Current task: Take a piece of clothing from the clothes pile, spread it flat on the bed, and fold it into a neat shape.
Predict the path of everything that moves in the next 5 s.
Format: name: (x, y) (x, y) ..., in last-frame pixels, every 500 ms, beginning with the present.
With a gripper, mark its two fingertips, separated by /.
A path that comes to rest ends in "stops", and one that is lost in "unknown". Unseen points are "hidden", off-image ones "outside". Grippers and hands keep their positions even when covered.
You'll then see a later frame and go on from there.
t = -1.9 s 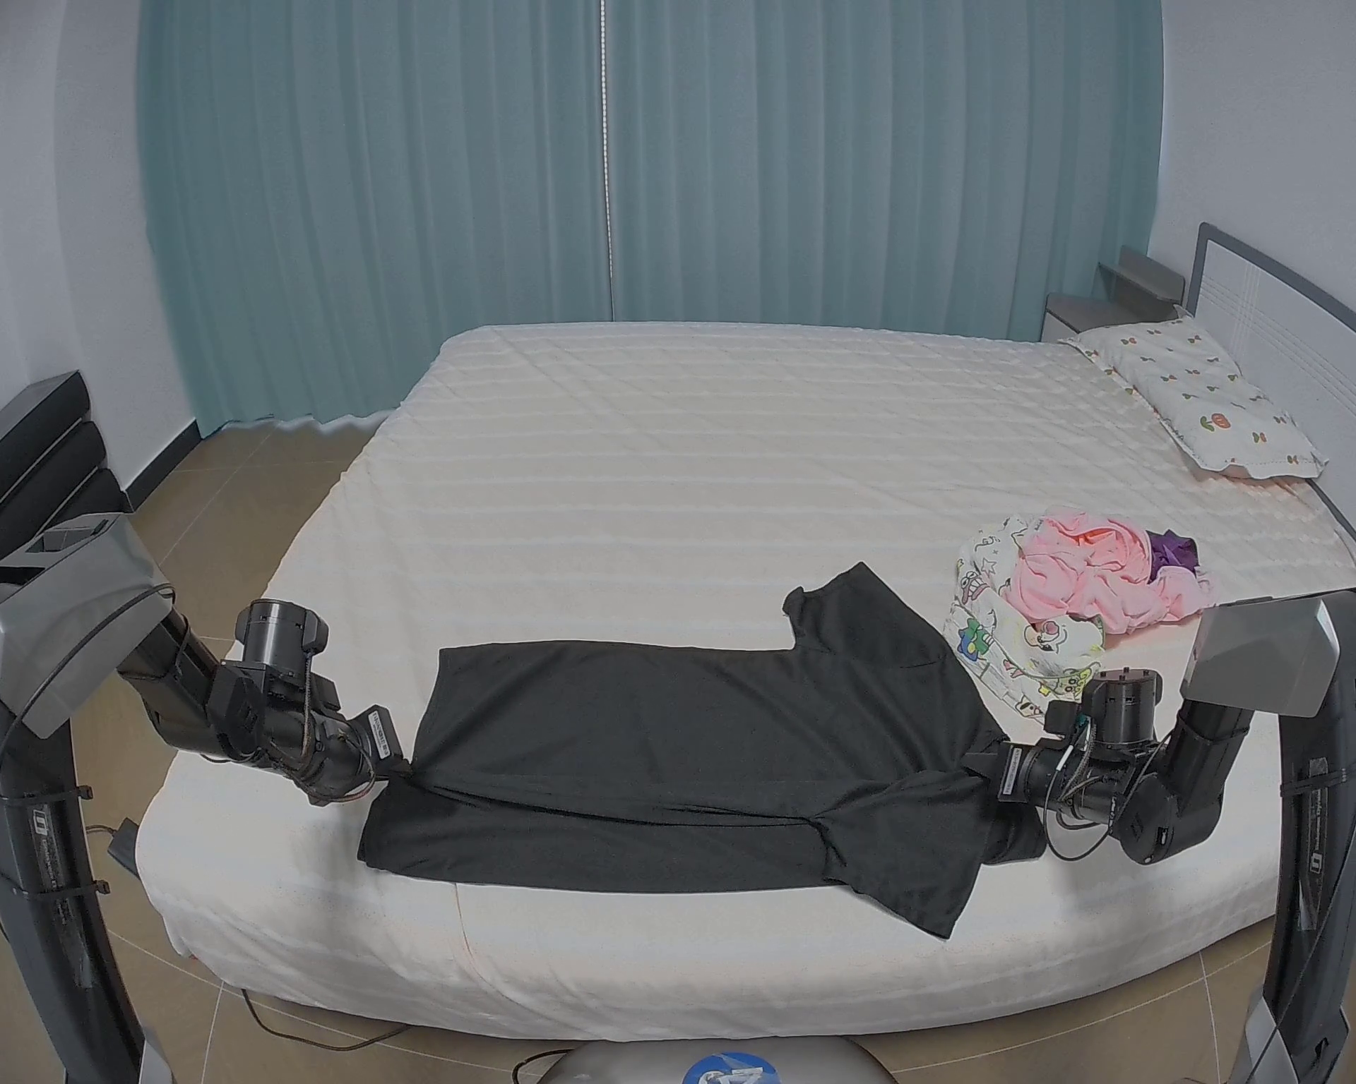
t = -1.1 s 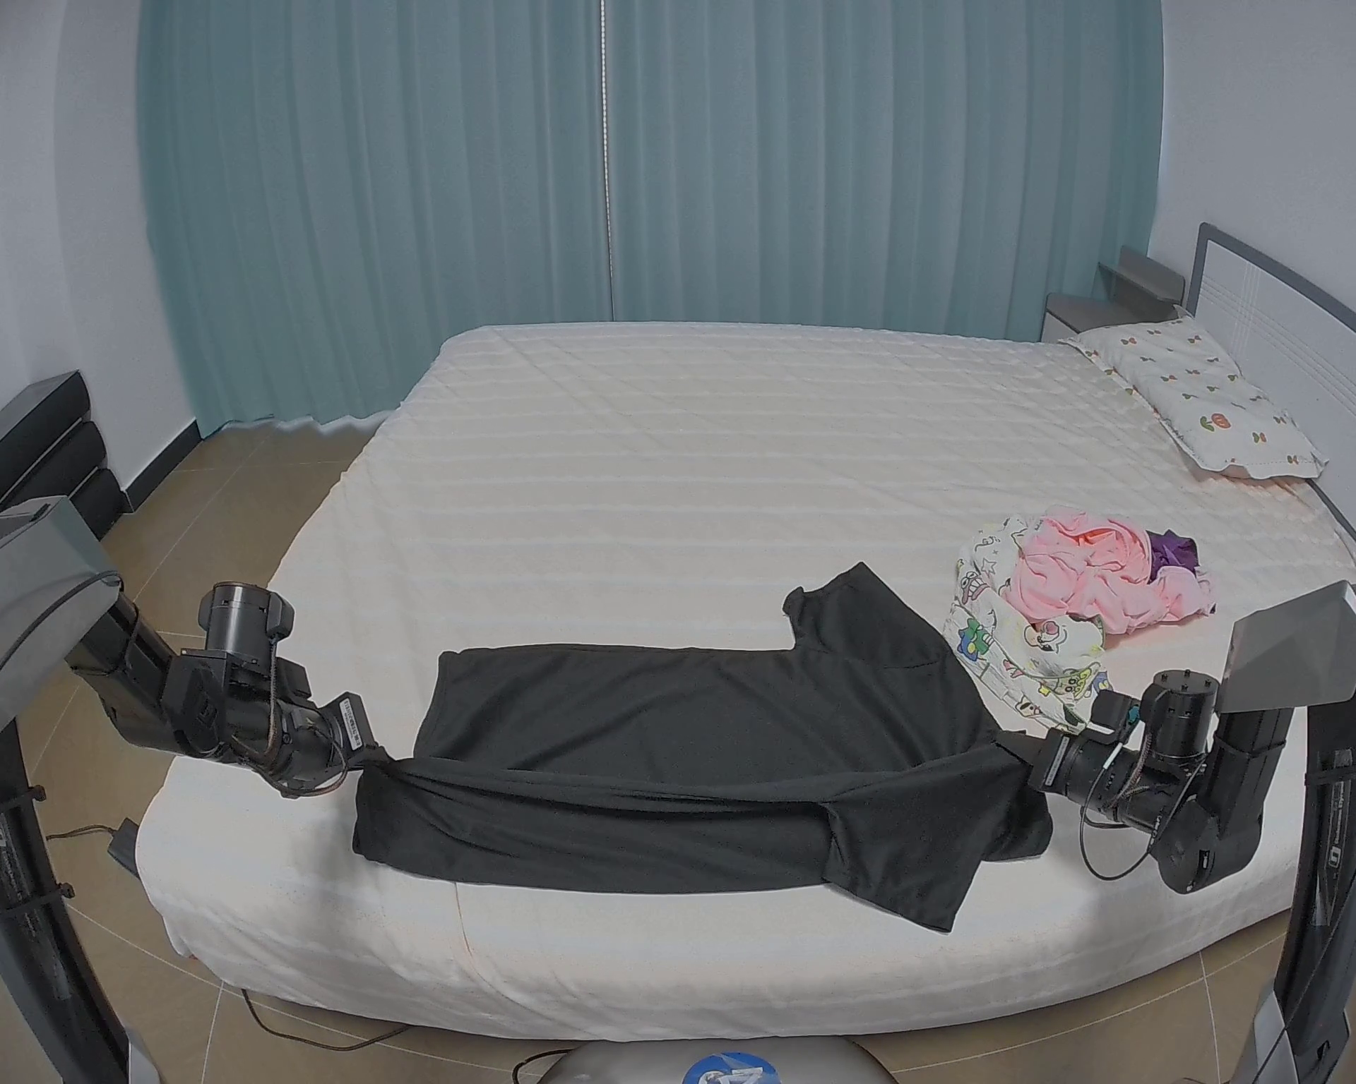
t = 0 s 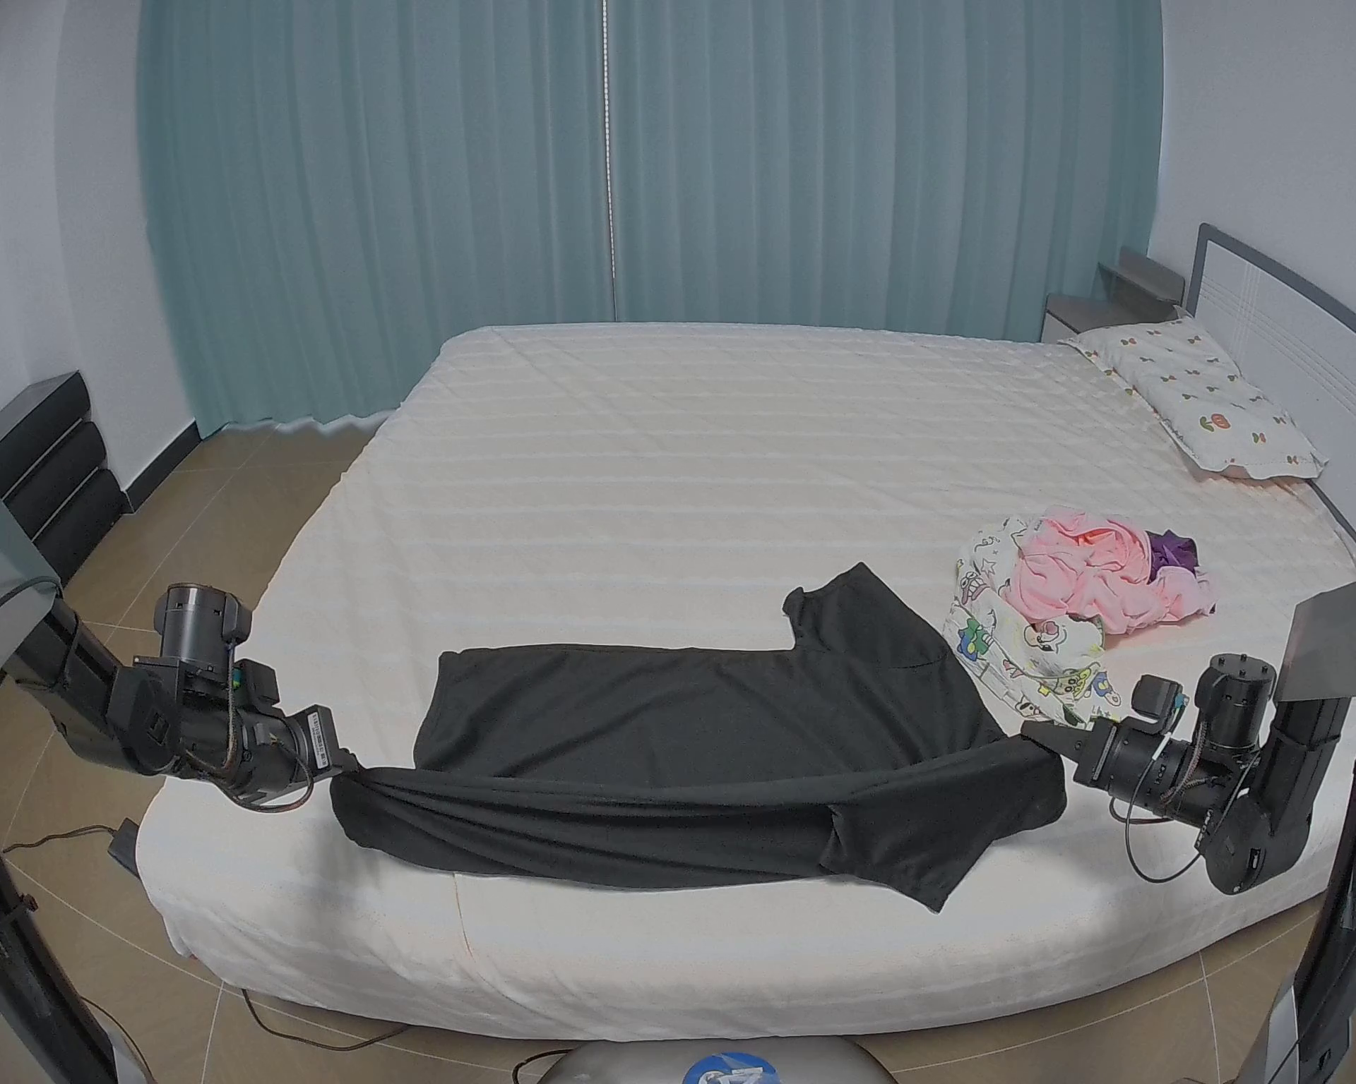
robot's left gripper: (348, 764)/(352, 762) (367, 759)/(372, 757) (369, 779)/(373, 777) (345, 811)/(350, 809) (338, 841)/(342, 840) (352, 794)/(356, 792) (380, 768)/(384, 766) (388, 783)/(417, 768) (352, 798)/(418, 749) (345, 801)/(399, 734) (345, 805)/(399, 738)
robot's right gripper: (1028, 716)/(1030, 717) (994, 705)/(997, 707) (1005, 728)/(1008, 729) (1045, 769)/(1047, 770) (1052, 808)/(1054, 808) (1024, 761)/(1027, 761) (995, 728)/(998, 729) (962, 721)/(989, 733) (971, 692)/(1010, 727) (933, 726)/(977, 757) (936, 738)/(982, 764)

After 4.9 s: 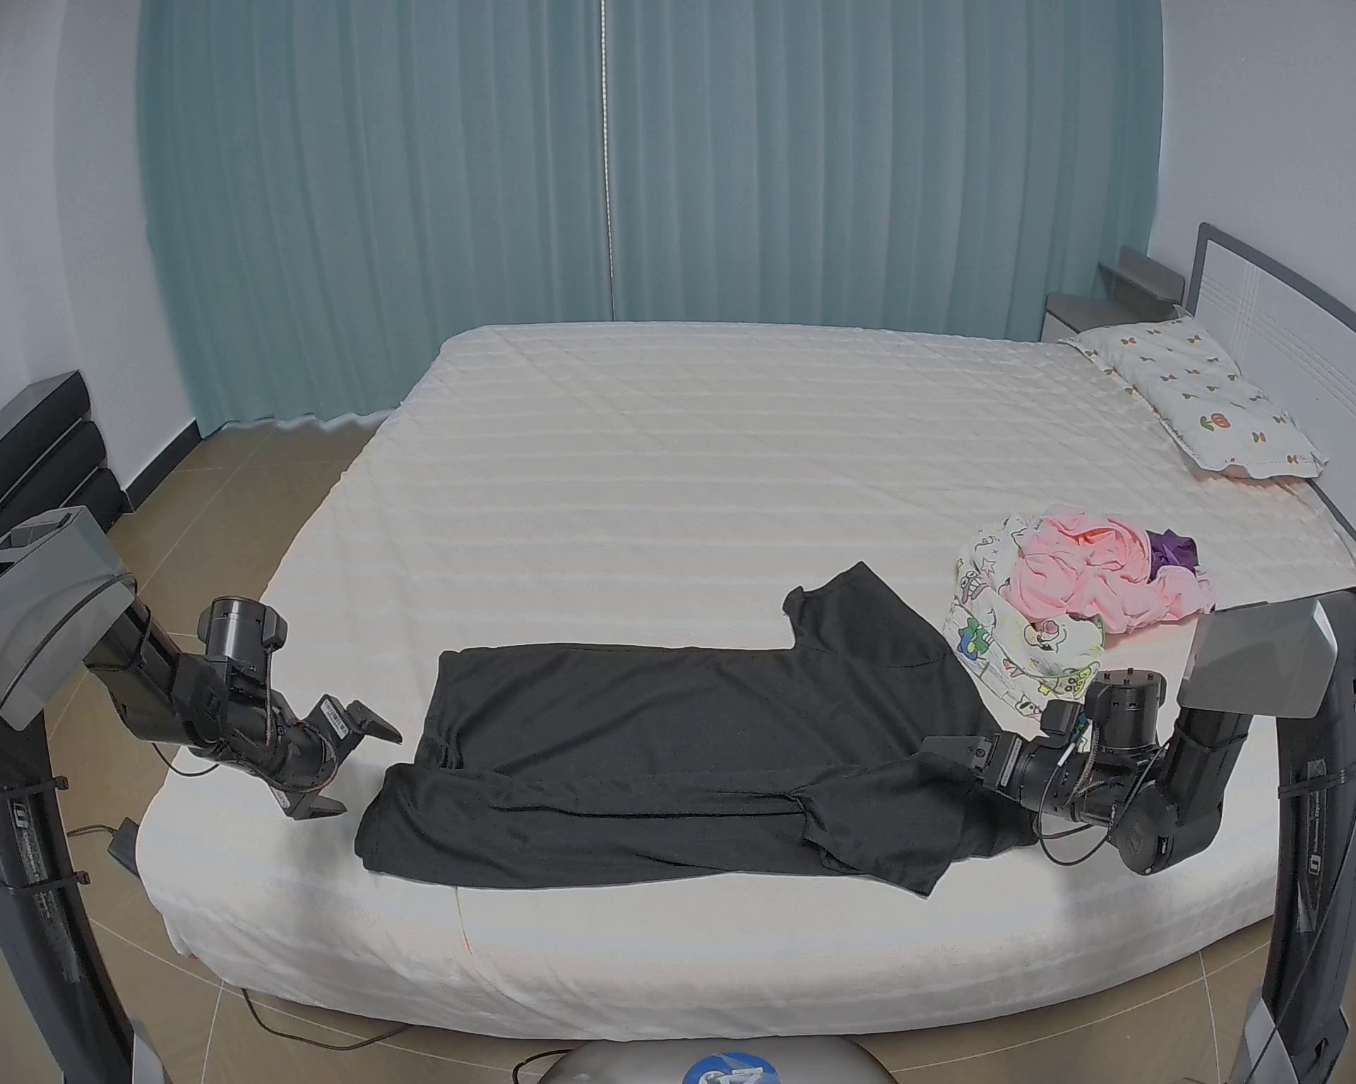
robot's right gripper: (931, 737)/(977, 763) (936, 744)/(984, 769) (954, 750)/(957, 751) (953, 729)/(955, 731) (932, 702)/(954, 725) (947, 693)/(988, 748) (919, 749)/(969, 801) (908, 753)/(954, 788) (944, 760)/(947, 762) (961, 755)/(964, 757) (937, 736)/(980, 766)

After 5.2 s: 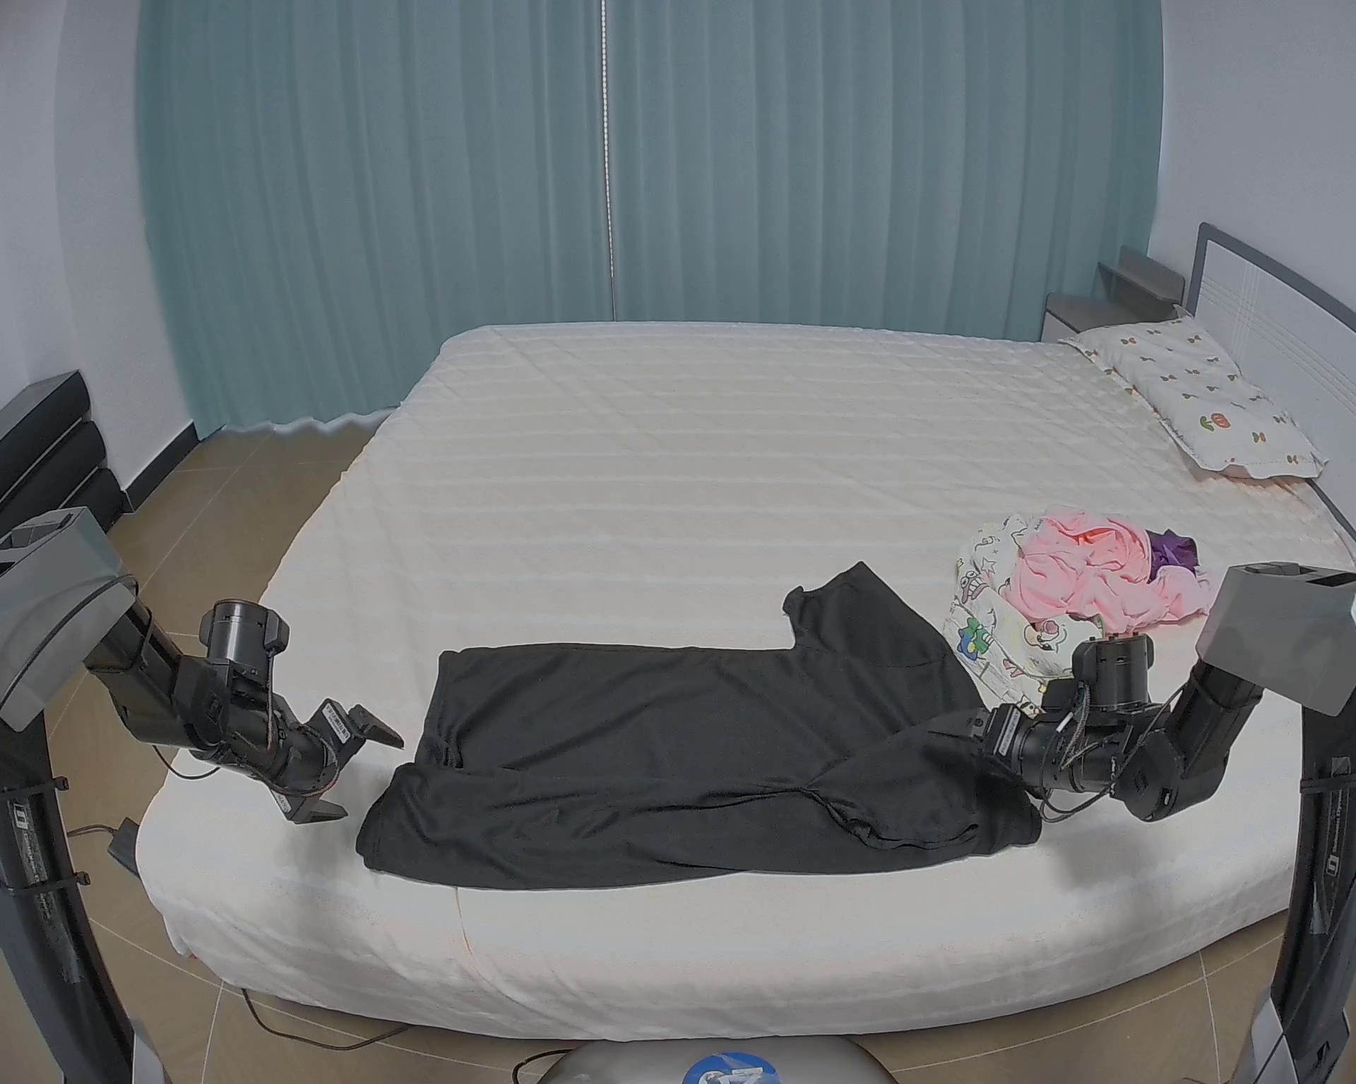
black T-shirt: (718, 754) (718, 754) (720, 776) (720, 794) (720, 797) (719, 808) stops
robot's left gripper: (346, 809)/(401, 743) (358, 806)/(413, 736) (365, 800)/(418, 728) (366, 784)/(416, 708) (365, 774)/(411, 695) (365, 769)/(411, 691) (376, 727)/(433, 664) (410, 701)/(471, 653) (423, 721)/(479, 679) (451, 711)/(454, 708) (436, 694)/(440, 691)
robot's right gripper: (937, 717)/(987, 760) (945, 701)/(985, 763) (937, 704)/(978, 766) (937, 700)/(978, 761) (937, 702)/(978, 763) (934, 699)/(975, 759) (934, 696)/(975, 756) (926, 701)/(969, 760) (922, 698)/(965, 757) (932, 658)/(980, 716) (911, 632)/(973, 667)

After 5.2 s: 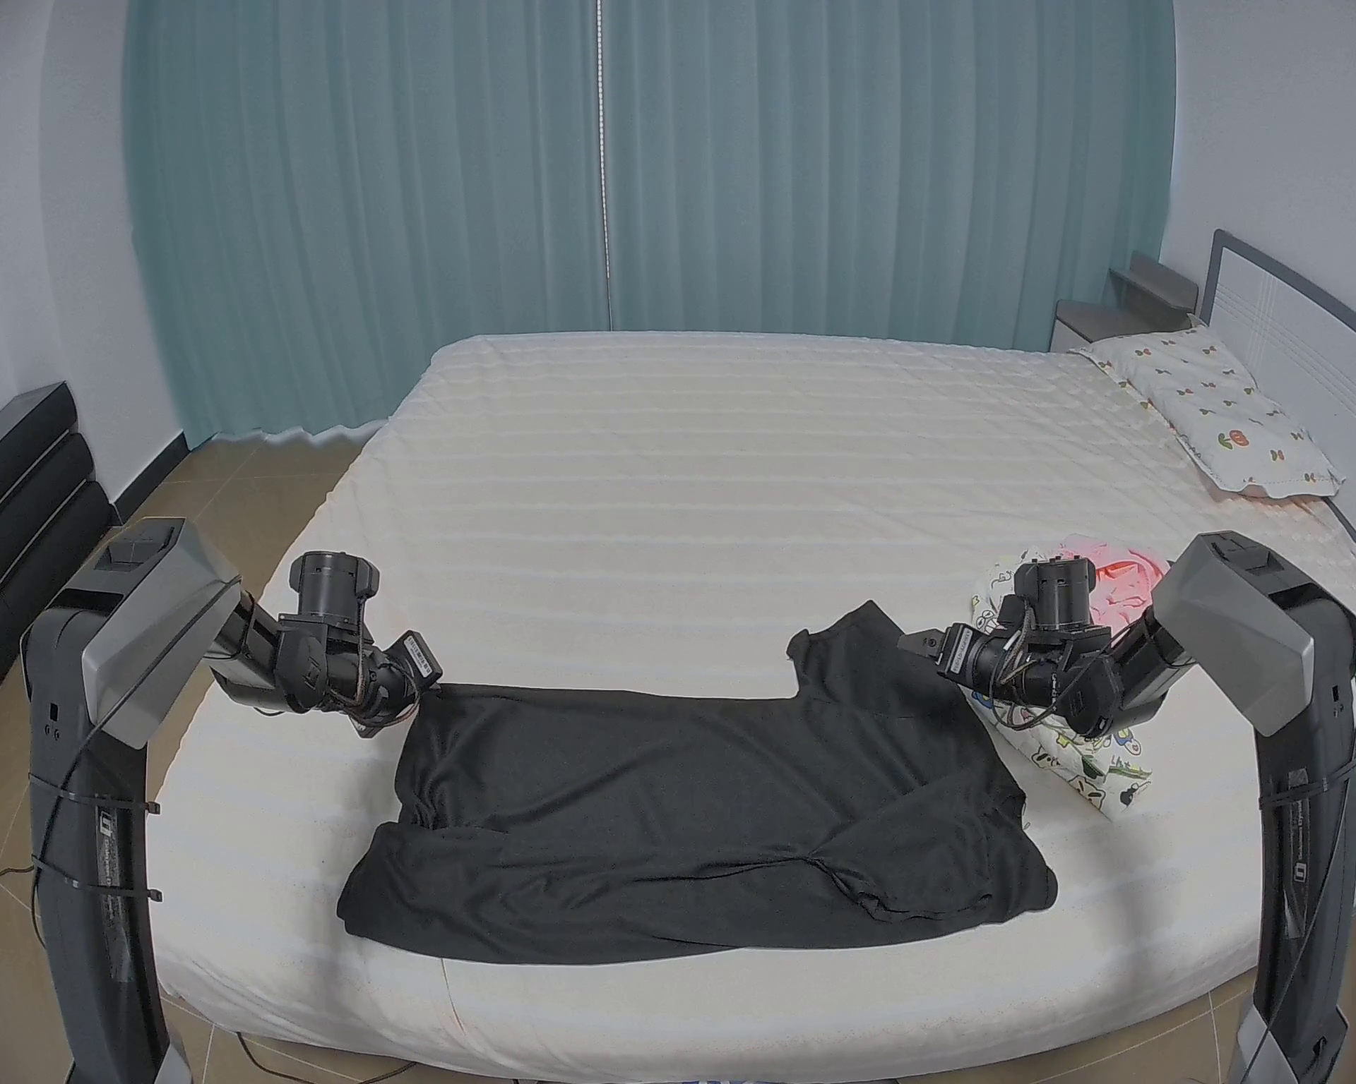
robot's left gripper: (429, 691)/(432, 687) (404, 713)/(463, 662) (440, 701)/(456, 688) (432, 697)/(435, 695) (411, 686)/(418, 680) (413, 717)/(471, 666) (440, 700)/(444, 696) (430, 713)/(433, 710) (428, 709)/(432, 705) stops
robot's right gripper: (903, 640)/(966, 667) (893, 642)/(953, 667) (892, 647)/(952, 672) (896, 642)/(954, 668) (896, 641)/(954, 668) (896, 641)/(954, 668) (896, 644)/(954, 672) (898, 640)/(954, 669) (882, 625)/(938, 653) (889, 635)/(917, 649) (917, 627)/(920, 629)

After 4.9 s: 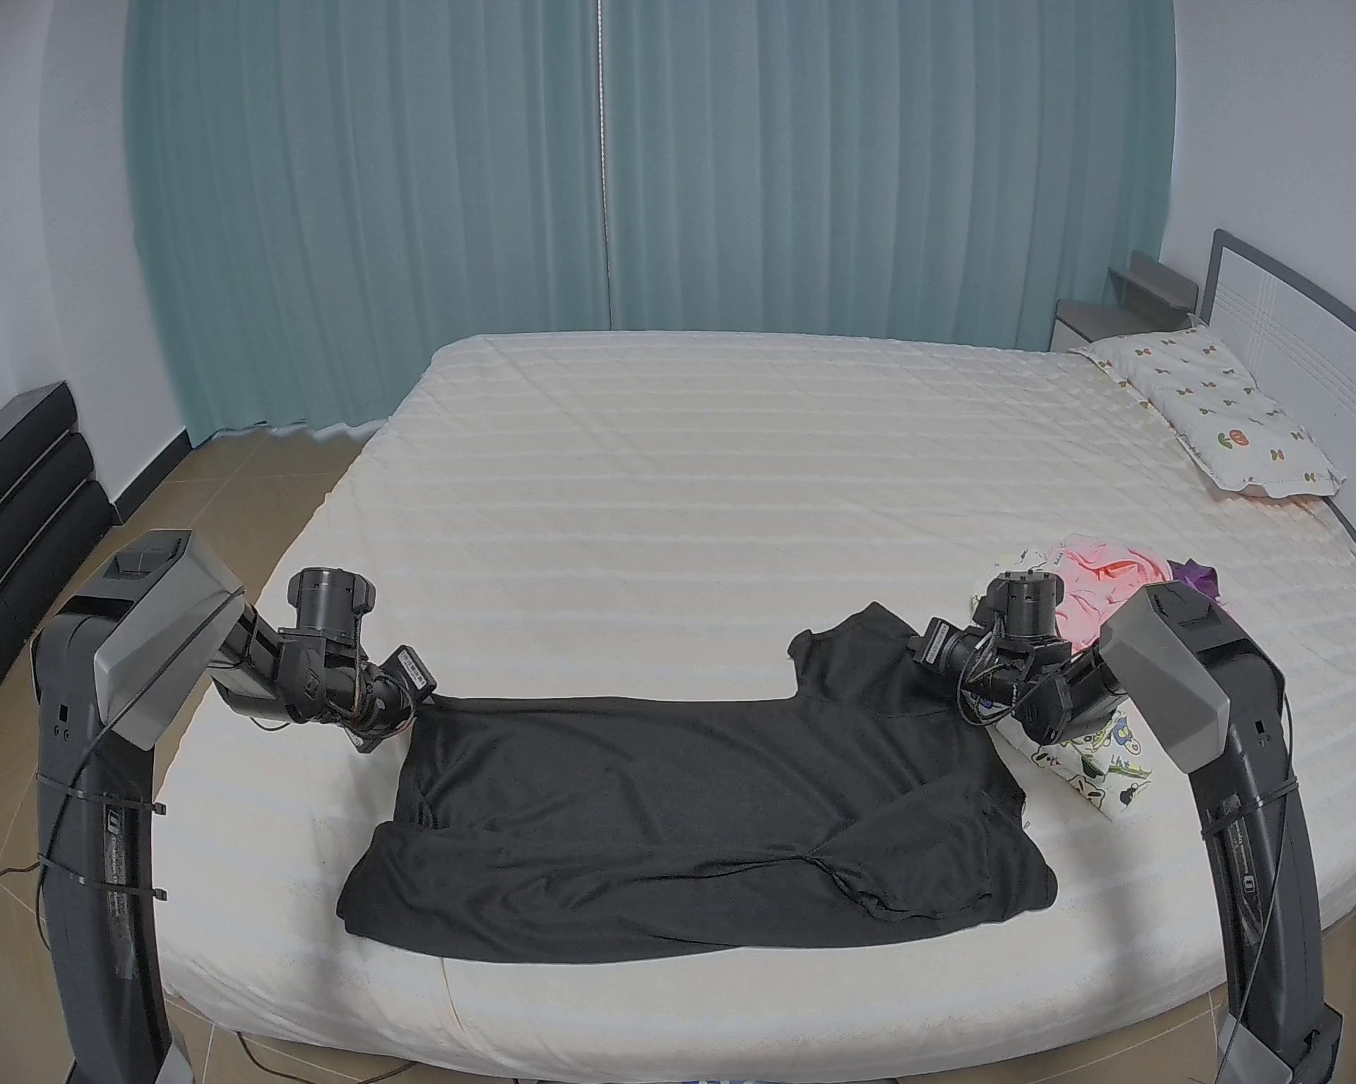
black T-shirt: (716, 813) (710, 805) (707, 809) (704, 813) (701, 817) (701, 843) stops
robot's left gripper: (426, 705)/(430, 702) (402, 684)/(405, 680) (398, 683)/(401, 680) (389, 684)/(393, 681) (377, 734)/(381, 731) (371, 804)/(385, 797) (349, 842)/(420, 802) (341, 833)/(404, 784) (352, 828)/(414, 775) stops
robot's right gripper: (915, 633)/(918, 635) (931, 603)/(934, 605) (939, 605)/(942, 607) (957, 612)/(960, 614) (986, 665)/(988, 667) (977, 742)/(988, 746) (946, 701)/(1002, 733) (908, 701)/(971, 732) (937, 726)/(948, 731) (917, 708)/(974, 735) (828, 680)/(906, 698)

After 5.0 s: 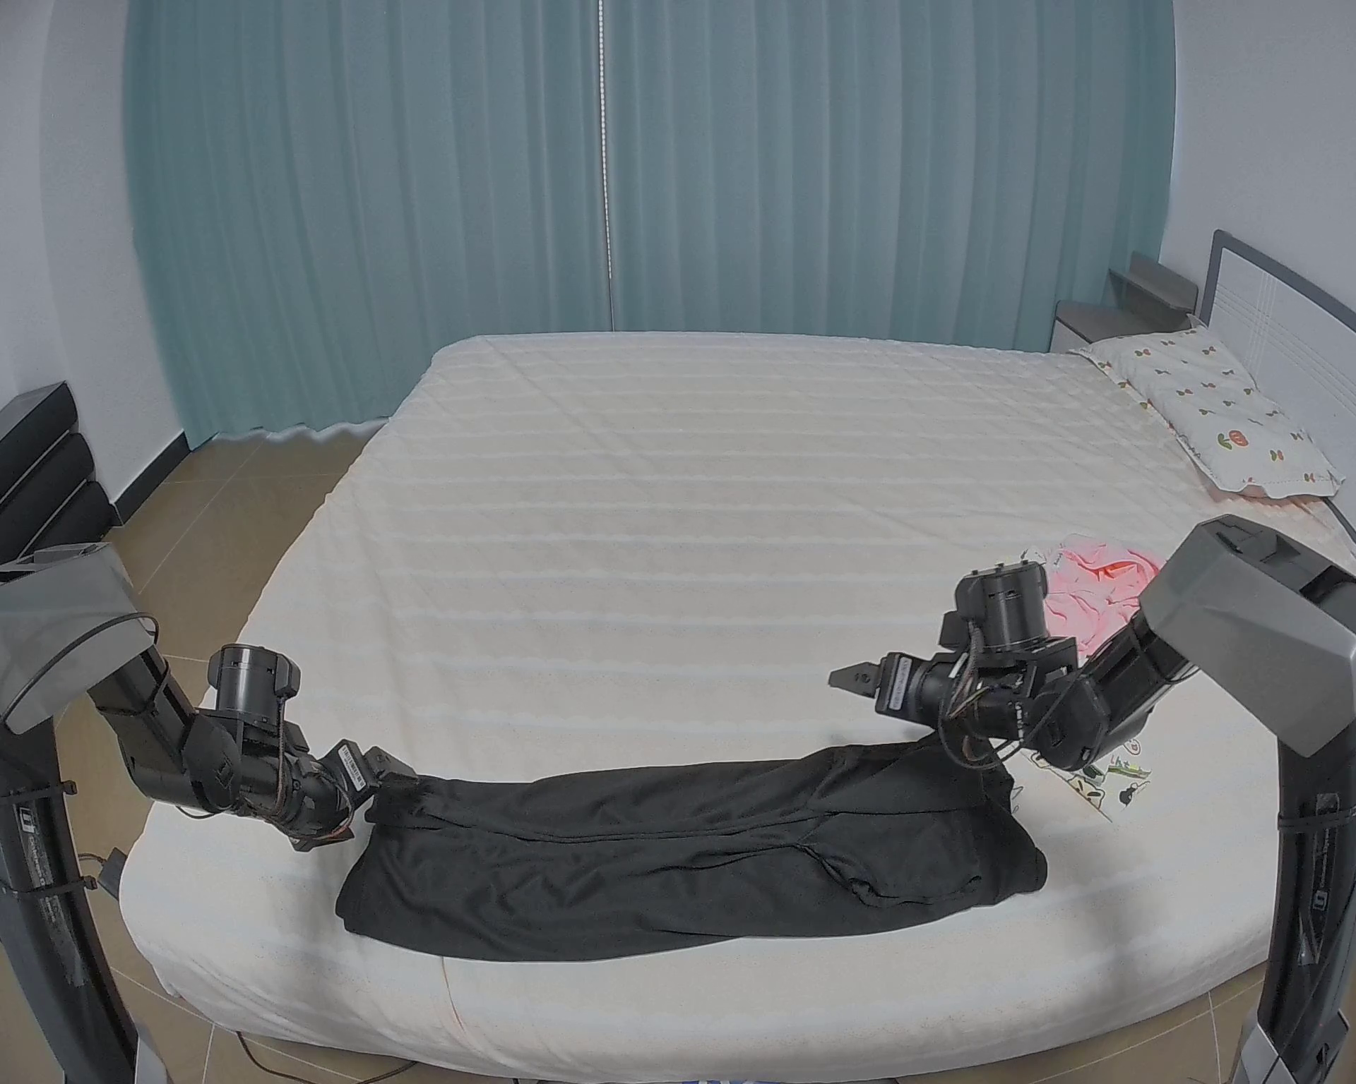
black T-shirt: (701, 853) (701, 853) (701, 853) (701, 853) (701, 844) (701, 830) (701, 815) stops
robot's left gripper: (353, 830)/(415, 778) (353, 831)/(415, 779) (353, 831)/(415, 779) (353, 833)/(415, 780) (345, 852)/(410, 801) (339, 872)/(411, 837) (345, 865)/(416, 831) (369, 865)/(373, 863) stops
robot's right gripper: (828, 680)/(906, 698) (808, 738)/(878, 738) (822, 730)/(826, 730) (773, 701)/(856, 709) (856, 726)/(932, 762) (940, 729)/(995, 780) (944, 747)/(999, 798) (962, 767)/(1017, 818) (974, 772)/(1026, 827) (944, 811)/(1000, 865) (931, 793)/(980, 837)

